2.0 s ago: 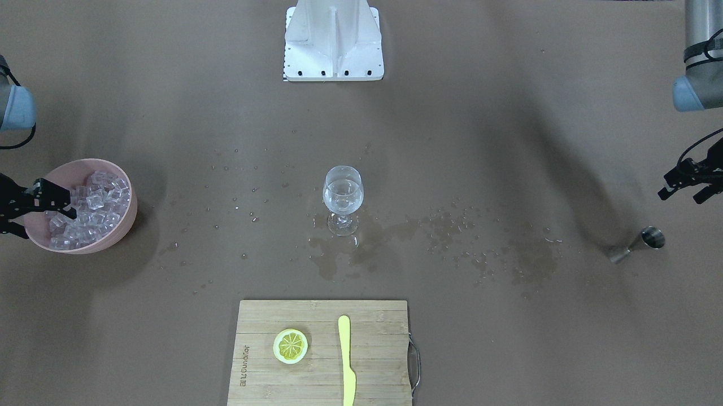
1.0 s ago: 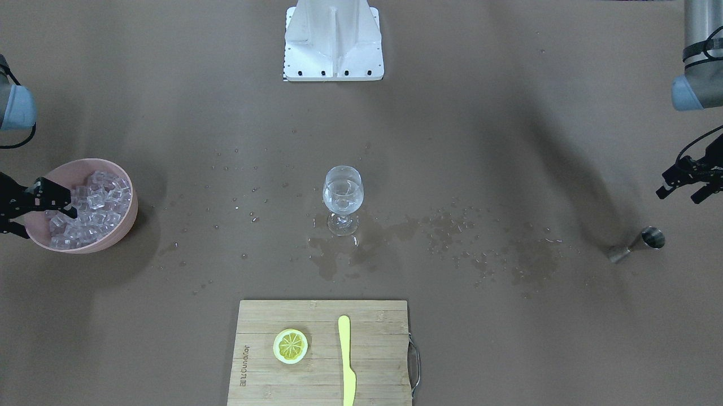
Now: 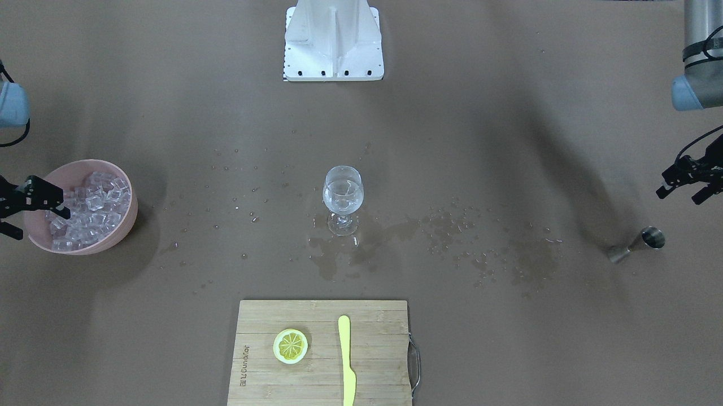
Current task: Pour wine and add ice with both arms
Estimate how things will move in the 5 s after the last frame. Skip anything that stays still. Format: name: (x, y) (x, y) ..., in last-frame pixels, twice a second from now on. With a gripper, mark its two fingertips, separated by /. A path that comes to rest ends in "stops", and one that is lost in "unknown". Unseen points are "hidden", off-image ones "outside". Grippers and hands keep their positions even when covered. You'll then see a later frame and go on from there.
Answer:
robot's left gripper: (693, 202)/(660, 197) (696, 203)/(661, 196) (702, 204)/(665, 195) (718, 206)/(677, 197) outside/(682, 198) (722, 202)/(679, 193) (714, 197)/(670, 185) (704, 197)/(662, 184) (713, 209)/(671, 196) (712, 217)/(667, 204) (685, 222)/(642, 212)
robot's right gripper: (68, 217)/(23, 235) (34, 221)/outside outside outside outside outside outside outside outside outside outside

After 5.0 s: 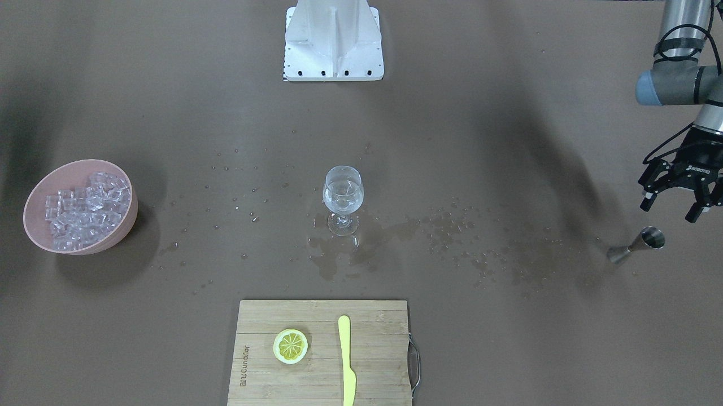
steel jigger: (639, 244) (639, 244) (639, 244) (639, 244) (639, 244) (639, 244) (639, 244) (639, 244) (638, 244) (627, 241) (581, 225)
robot's left gripper: (688, 222)/(645, 211) (668, 225)/(626, 215) (663, 227)/(620, 218) (659, 237)/(617, 227) (655, 245)/(613, 236) (657, 252)/(615, 244) (660, 255)/(617, 249) (659, 255)/(616, 249) (647, 258)/(624, 255) (637, 259)/(624, 257) (618, 255)/(604, 252)

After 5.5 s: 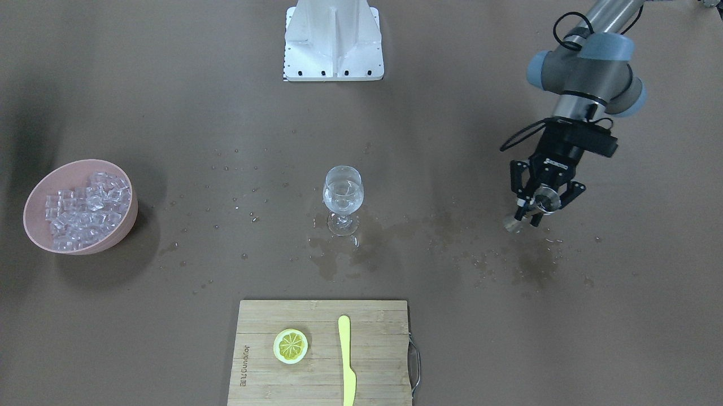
steel jigger: (534, 209) (423, 163) (391, 158) (380, 163) (379, 171) (378, 177) (380, 177) (402, 183) (442, 194) (483, 205) (532, 216)
robot's left gripper: (530, 225)/(516, 220) (419, 179)/(404, 175) (398, 174)/(385, 172) (385, 179)/(374, 177) (382, 183)/(374, 181) (382, 189)/(377, 188) (382, 189)/(380, 187) (383, 184)/(384, 181) (386, 184)/(388, 181) (439, 207)/(432, 205) (548, 238)/(533, 235)

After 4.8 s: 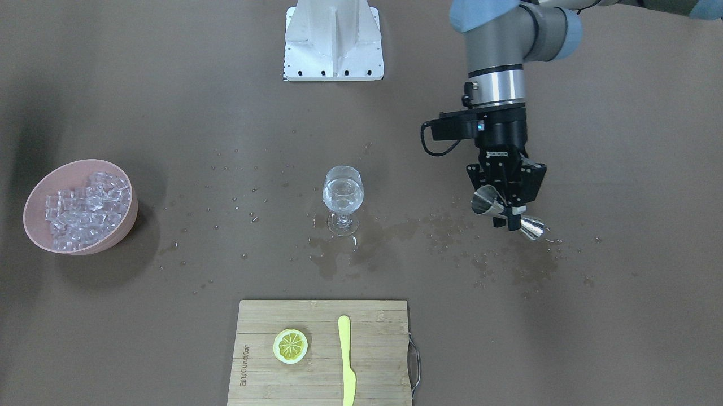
steel jigger: (508, 212) (572, 223) (635, 235) (649, 237) (646, 236) (643, 234) stops
robot's left gripper: (513, 228)/(500, 226) (607, 256)/(590, 252) (652, 255)/(637, 251) (646, 251)/(633, 248) (644, 250)/(631, 247) (654, 246)/(620, 237) (671, 211)/(632, 199) (679, 187)/(643, 174) outside/(689, 166) outside/(714, 169) outside
robot's right gripper: outside outside outside outside outside outside outside outside outside (16, 188)/outside (72, 186)/(22, 197)

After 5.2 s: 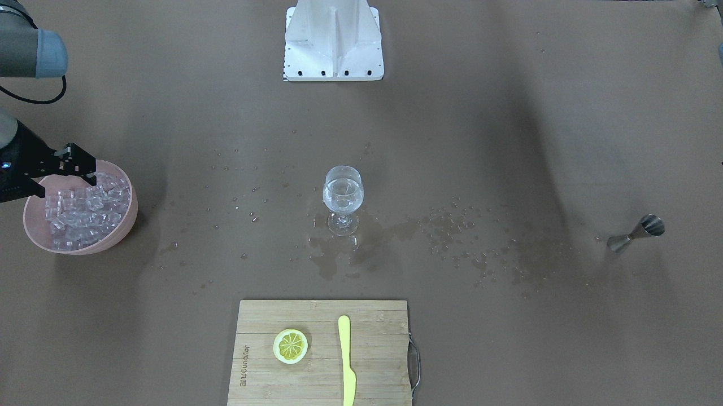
clear ice cube: (96, 202) (96, 202) (96, 202) (96, 202) (97, 204) (134, 194) (212, 171) (281, 153) (319, 158) (339, 167) (340, 180)
robot's right gripper: (93, 183)/(45, 194) (112, 184)/(67, 194) (116, 189)/(79, 197) (114, 195)/(86, 202) (108, 199)/(96, 202) (108, 201)/(96, 204) (198, 177)/(185, 180) (297, 152)/(284, 153) (340, 158)/(327, 159) (353, 167)/(340, 168) (364, 167)/(327, 170)

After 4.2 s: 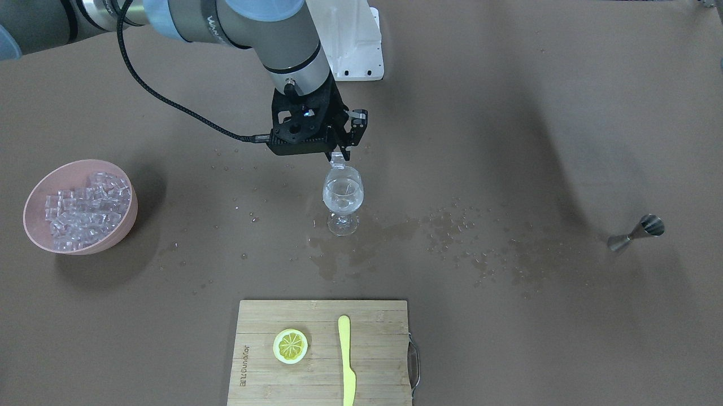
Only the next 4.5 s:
clear ice cube: (338, 160) (340, 173) (341, 186) (342, 193) stops
robot's left gripper: outside outside outside outside outside outside outside/(722, 170) outside/(722, 165) outside/(713, 156) outside/(711, 152)
robot's right gripper: (348, 162)/(335, 162) (358, 168)/(336, 170) (349, 168)/(300, 172) (183, 179)/(134, 188) (23, 180)/outside outside outside stops

